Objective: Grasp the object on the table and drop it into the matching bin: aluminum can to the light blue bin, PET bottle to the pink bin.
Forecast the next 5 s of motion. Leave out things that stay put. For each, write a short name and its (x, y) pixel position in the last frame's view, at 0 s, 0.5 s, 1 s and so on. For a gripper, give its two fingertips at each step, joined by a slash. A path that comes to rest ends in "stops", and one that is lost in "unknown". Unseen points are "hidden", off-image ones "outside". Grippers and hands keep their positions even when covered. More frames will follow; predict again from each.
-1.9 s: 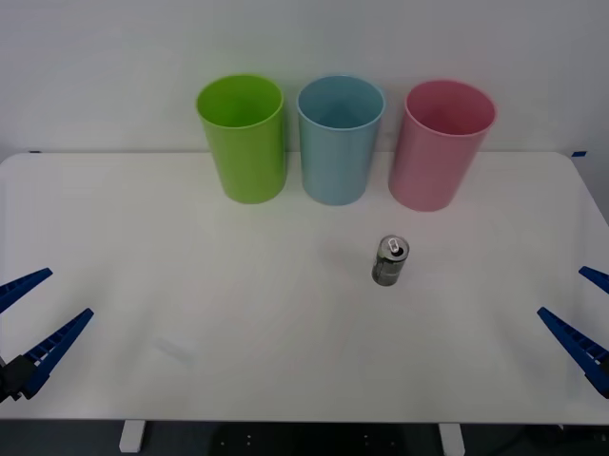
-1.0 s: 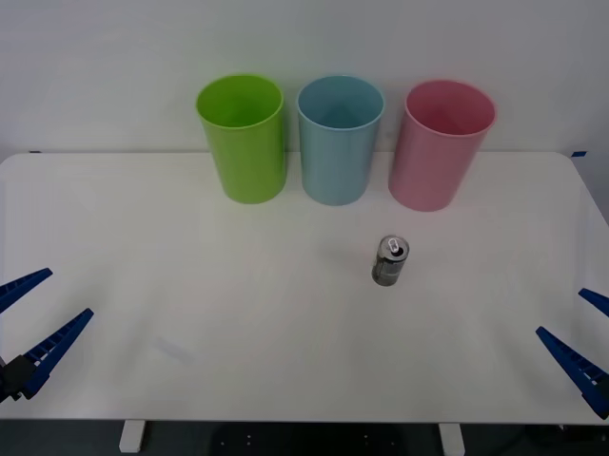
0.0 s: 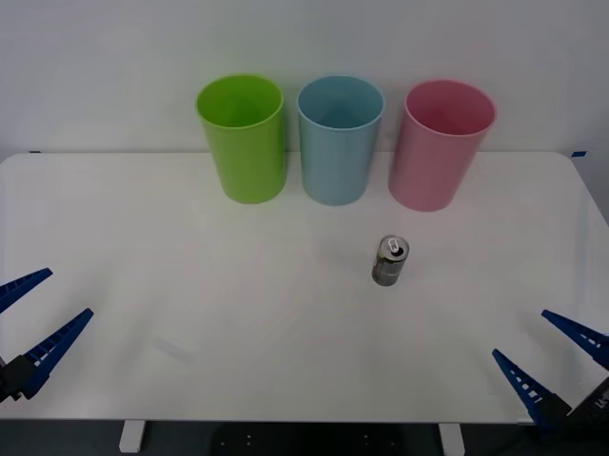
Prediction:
dark aluminum can: (390, 260) (390, 260) (390, 260) (390, 260) (390, 260) (390, 260) (390, 260) (390, 260) (390, 261) (387, 261) (390, 242)
robot's right gripper: (501, 352)/(546, 316) (465, 338)/(510, 306) (439, 321)/(484, 294) (421, 306)/(465, 281) (401, 297)/(444, 273) (383, 286)/(426, 263) (365, 270)/(411, 252) (355, 266)/(401, 247) (360, 263)/(397, 249) (377, 256)/(381, 255) (380, 245)/(382, 244)

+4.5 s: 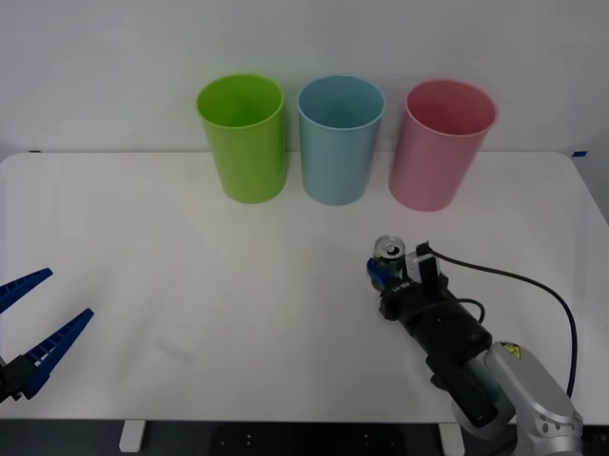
dark aluminum can: (387, 262) (390, 243) (393, 224) (395, 199) (394, 163) (393, 128) (389, 96) (380, 72) (368, 57) (354, 50) (350, 53)
robot's right gripper: (377, 256)/(381, 255) (379, 247)/(382, 246) (383, 219)/(385, 218) (383, 194)/(386, 193) (381, 155)/(384, 154) (380, 113)/(382, 112) (372, 86)/(375, 85) (365, 65)/(368, 64) (354, 50)/(356, 50) (340, 44)/(343, 43) (331, 46)/(349, 42)

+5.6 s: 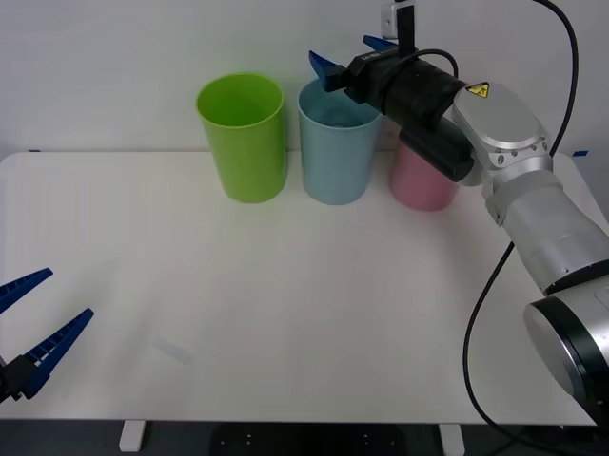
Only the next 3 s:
robot's right gripper: (312, 52)/(361, 39) (325, 56)/(374, 43) (345, 78)/(392, 59) (375, 127)/(420, 99) (406, 186)/(449, 149) (443, 241)/(484, 197) (473, 283)/(513, 236)

